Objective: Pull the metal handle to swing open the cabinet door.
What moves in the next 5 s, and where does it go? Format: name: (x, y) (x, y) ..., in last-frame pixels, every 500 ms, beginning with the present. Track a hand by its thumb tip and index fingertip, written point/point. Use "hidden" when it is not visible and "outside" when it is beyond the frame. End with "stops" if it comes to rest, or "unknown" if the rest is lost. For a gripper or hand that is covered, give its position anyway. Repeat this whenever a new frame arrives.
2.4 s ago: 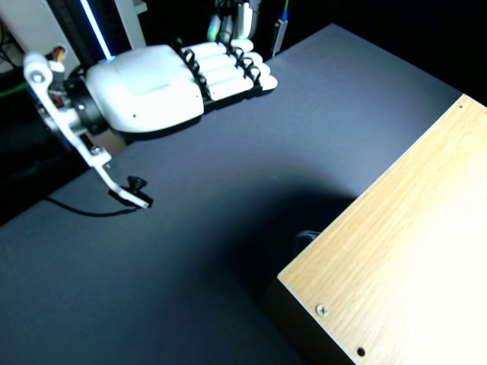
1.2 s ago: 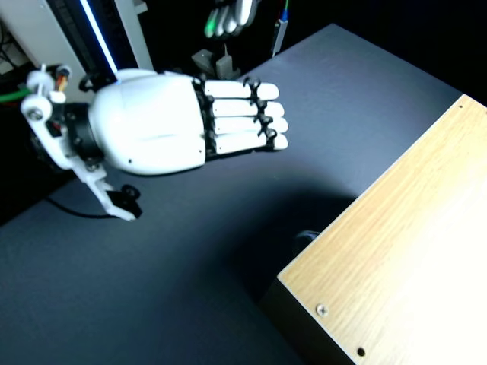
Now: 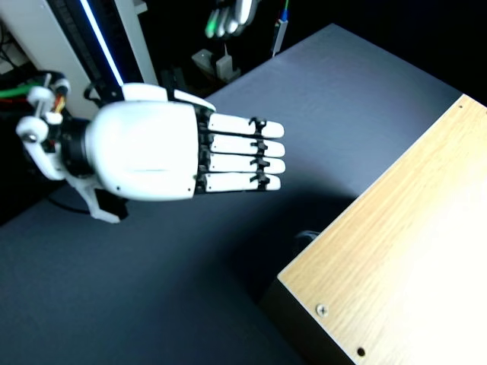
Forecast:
left robot hand: (215, 109)/(284, 131) (220, 113)/(286, 144) (218, 129)/(280, 173) (214, 143)/(270, 193) (211, 158)/(260, 212) (207, 172)/(250, 232) (218, 186)/(257, 246) (233, 188)/(269, 246) (243, 189)/(277, 246) (252, 192)/(287, 244) (262, 195)/(297, 245)

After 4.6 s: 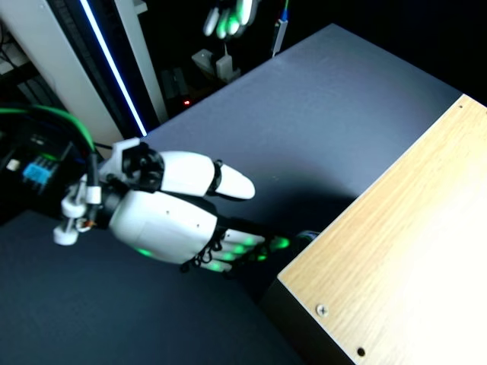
brown cabinet door with metal handle: (332, 224) (332, 224) (332, 224) (330, 219) (325, 213) (319, 206) (317, 202) (314, 197) stops
left robot hand: (254, 192)/(290, 243) (264, 196)/(299, 246) (272, 198)/(306, 244) (272, 192)/(303, 240) (268, 183)/(294, 233) (261, 173)/(282, 224) (255, 165)/(273, 218) (247, 158)/(266, 211) (241, 153)/(259, 205) (235, 153)/(257, 207) (224, 149)/(254, 200)

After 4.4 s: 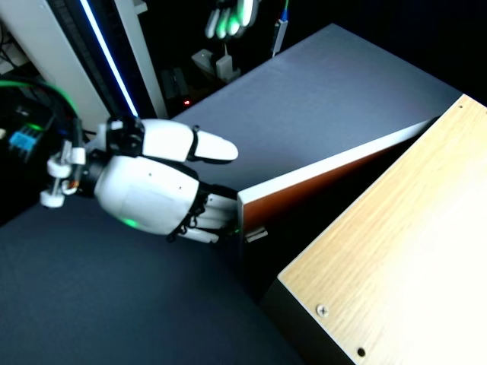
left robot hand: (237, 154)/(258, 208) (226, 150)/(254, 202) (215, 145)/(251, 195) (203, 141)/(247, 188) (187, 148)/(232, 195) (171, 156)/(216, 202) (159, 176)/(202, 226) (158, 201)/(197, 256) (175, 219)/(211, 279) (202, 223)/(237, 287) (219, 220)/(258, 286)

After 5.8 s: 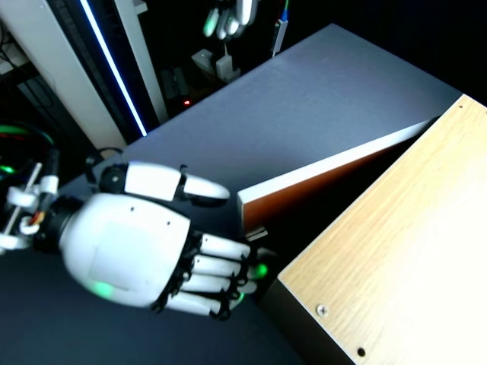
brown cabinet door with metal handle: (313, 193) (310, 184) (310, 177) (309, 171) (309, 164) (309, 158) (312, 147) (315, 137) (318, 131) (322, 125) (327, 120)
left robot hand: (229, 195)/(275, 255) (224, 175)/(275, 230) (222, 165)/(274, 216) (220, 155)/(273, 203) (218, 144)/(272, 188) (217, 132)/(273, 172) (216, 119)/(273, 152) (214, 107)/(272, 132) (214, 98)/(271, 119) (217, 89)/(272, 106) (220, 78)/(274, 92)

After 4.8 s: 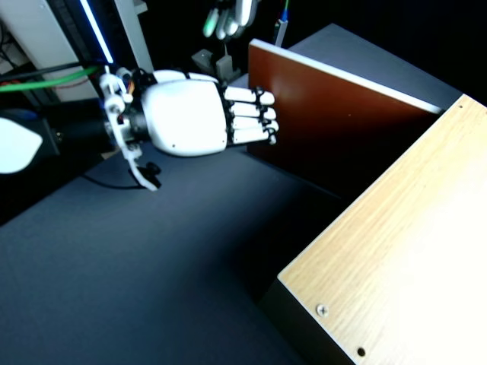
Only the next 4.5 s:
brown cabinet door with metal handle: (325, 122) (330, 117) (335, 115) (339, 113) (343, 111) stops
left robot hand: (219, 82)/(274, 98) (222, 71)/(274, 83) (227, 65)/(277, 75) (233, 63)/(281, 72) (238, 62)/(285, 68) (240, 64)/(291, 71) (238, 69)/(297, 77) (237, 74)/(304, 84) (238, 72)/(312, 82) (233, 56)/(309, 61)

